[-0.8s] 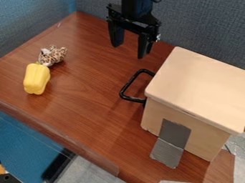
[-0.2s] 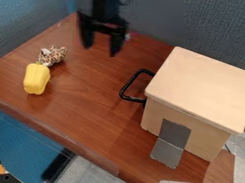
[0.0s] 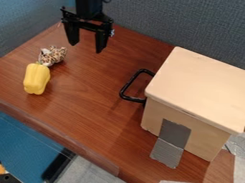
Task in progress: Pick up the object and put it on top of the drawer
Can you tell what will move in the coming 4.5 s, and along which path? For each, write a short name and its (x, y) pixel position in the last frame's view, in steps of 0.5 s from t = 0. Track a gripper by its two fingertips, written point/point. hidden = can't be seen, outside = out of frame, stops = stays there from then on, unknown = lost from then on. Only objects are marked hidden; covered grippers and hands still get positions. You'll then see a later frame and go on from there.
leopard plush toy: (52, 56) (52, 56) (52, 56) (53, 57) (59, 60) (93, 34) (148, 15) (179, 33) (195, 54) (200, 68)
black robot gripper: (73, 45)/(99, 53) (44, 50)/(69, 57) (40, 45)/(64, 54) (50, 50)/(69, 57) (61, 55)/(70, 59) (96, 26)/(105, 30) (151, 6)/(160, 10) (182, 25)/(192, 29) (198, 46)/(208, 50) (203, 60)/(214, 64)

